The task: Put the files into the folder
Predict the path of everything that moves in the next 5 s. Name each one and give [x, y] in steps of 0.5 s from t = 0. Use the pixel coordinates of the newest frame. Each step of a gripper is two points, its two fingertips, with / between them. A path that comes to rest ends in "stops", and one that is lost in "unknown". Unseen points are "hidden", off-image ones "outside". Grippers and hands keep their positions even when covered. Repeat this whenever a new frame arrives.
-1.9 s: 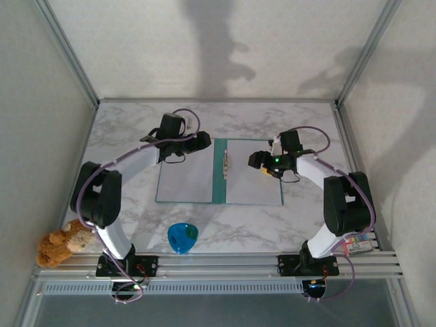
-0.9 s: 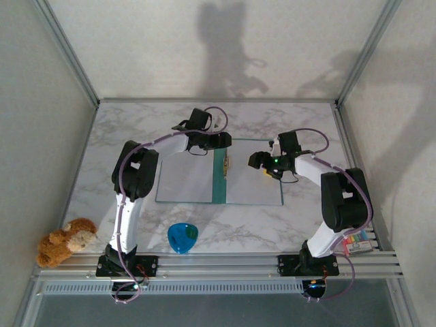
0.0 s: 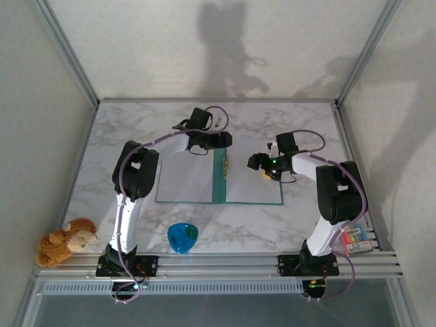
robot's left gripper: [220, 145]/[232, 143] [220, 147]/[232, 145] [221, 147]/[232, 145] [225, 149]/[236, 147] [225, 151]/[236, 149] [226, 151]/[237, 150] [228, 152]/[238, 151] [226, 152]/[236, 151] [224, 158]/[235, 158] [225, 145]/[240, 145] [226, 147]/[241, 146]
robot's right gripper: [249, 167]/[262, 174] [249, 167]/[263, 173] [249, 162]/[262, 169] [248, 157]/[261, 163] [248, 156]/[261, 162] [248, 156]/[261, 162] [248, 156]/[261, 162] stops

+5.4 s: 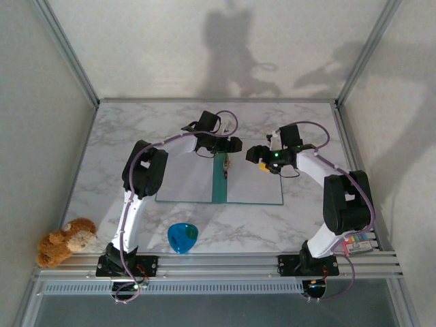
teal folder with metal clip: [219, 170] [219, 170] [220, 170] [220, 170] [220, 170] [220, 170] [226, 169] [230, 168] stops
white paper sheet: [253, 170] [253, 170] [253, 171] [253, 171] [253, 171] [254, 171] [258, 169] [263, 167] stops
robot's left gripper: [227, 150]/[241, 149] [230, 151]/[242, 149] [231, 153]/[243, 152] [226, 155]/[238, 153] [198, 147]/[210, 144] [176, 181]/[187, 178] [186, 186]/[196, 183] [192, 187]/[201, 186] stops
robot's right gripper: [246, 159]/[259, 166] [246, 159]/[259, 166] [247, 160]/[260, 167] [247, 160]/[260, 168] [245, 162]/[258, 170] [232, 159]/[245, 165] [222, 162]/[237, 164] [231, 160]/[243, 161] [230, 161]/[239, 162] stops

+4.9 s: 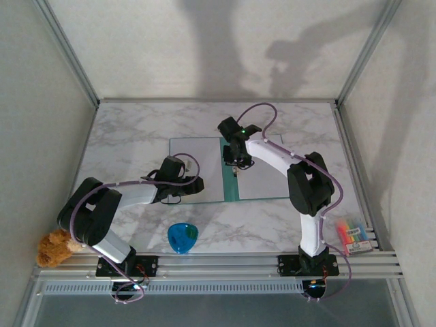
robot's right gripper: [231, 163]/[237, 164] [231, 164]/[236, 165] [232, 164]/[237, 165] [231, 163]/[236, 164] [232, 163]/[235, 164] [233, 166]/[236, 166] [235, 166]/[237, 166] [236, 167]/[237, 167] [236, 169]/[238, 169] stops

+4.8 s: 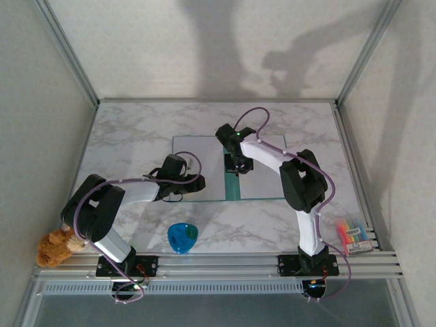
brown teddy bear: [66, 243] [66, 243] [66, 243] [66, 243] [66, 243] [65, 240] [63, 224] stops
robot's left gripper: [194, 185]/[203, 184] [194, 185]/[203, 184] [194, 185]/[203, 184] [192, 184]/[205, 182] [204, 147]/[219, 145] [223, 143]/[236, 142] [232, 144]/[242, 144] [237, 148]/[246, 148] [238, 149]/[247, 150] [240, 157]/[248, 158] [237, 159]/[246, 161]
robot's right gripper: [238, 171]/[239, 171] [238, 171]/[239, 171] [235, 166]/[239, 166] [234, 155]/[241, 156] [248, 146]/[254, 148] [258, 149]/[263, 152] stops

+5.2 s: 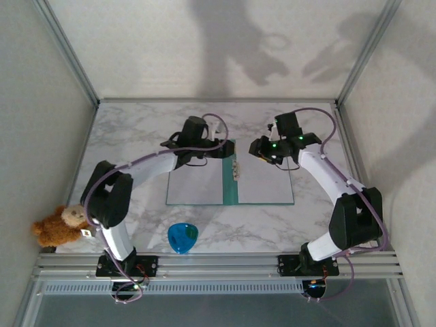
robot's left gripper: [225, 148]/[235, 149] [187, 173]/[195, 170] [185, 180]/[193, 178] [189, 181]/[196, 178] stops
robot's right gripper: [251, 152]/[258, 156] [228, 157]/[239, 159] [228, 163]/[238, 164] [232, 163]/[240, 164] [234, 165]/[239, 165] [235, 166]/[239, 166] [236, 166]/[238, 167] [237, 168]/[238, 168] [238, 171]/[239, 171] stops

